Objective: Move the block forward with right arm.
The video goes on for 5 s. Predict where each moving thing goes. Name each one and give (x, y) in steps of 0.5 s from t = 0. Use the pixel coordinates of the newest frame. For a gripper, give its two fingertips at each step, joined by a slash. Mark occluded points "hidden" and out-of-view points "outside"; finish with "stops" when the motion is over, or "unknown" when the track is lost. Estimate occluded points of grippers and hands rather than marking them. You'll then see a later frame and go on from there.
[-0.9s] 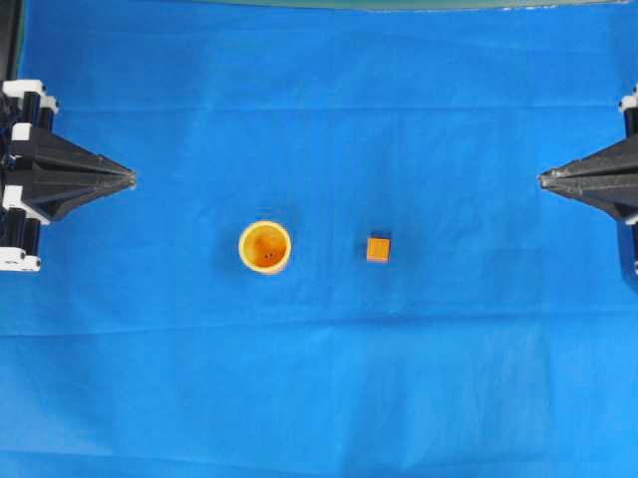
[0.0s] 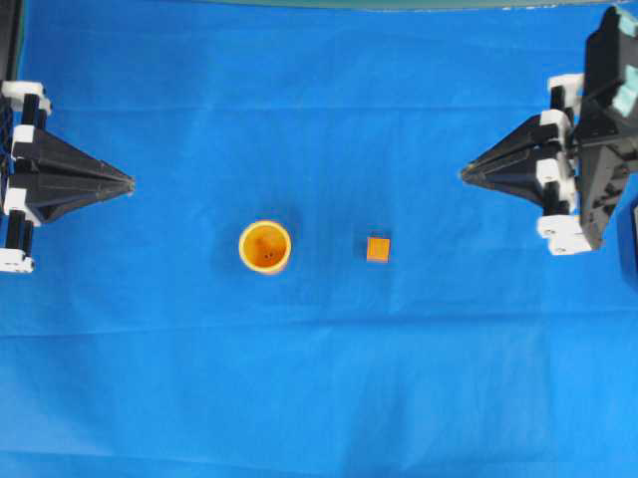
small orange block: (378, 249) (378, 249) (378, 249) (378, 249) (378, 249) (378, 249) (378, 249) (382, 254) (395, 281) (404, 328) (414, 380)
robot's right gripper: (443, 193)/(445, 172) (402, 226)/(415, 164) (362, 246)/(377, 186) (363, 265)/(375, 208) (345, 280)/(355, 224) (344, 290)/(353, 235) (351, 284)/(358, 243) (347, 284)/(354, 239) (369, 316)/(370, 266) (376, 367)/(370, 312) (377, 418)/(365, 357)

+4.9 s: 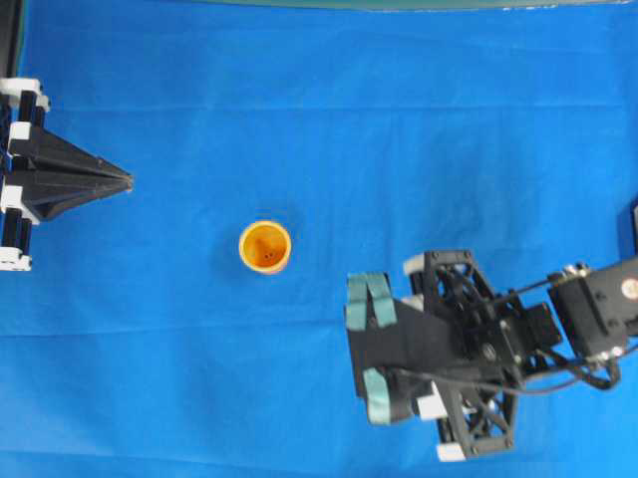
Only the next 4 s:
small orange block: (412, 373) (435, 428) hidden hidden hidden hidden hidden hidden hidden
robot's right gripper: (374, 412)/(363, 351) (396, 468)/(379, 405) outside/(374, 446) outside outside outside outside outside outside

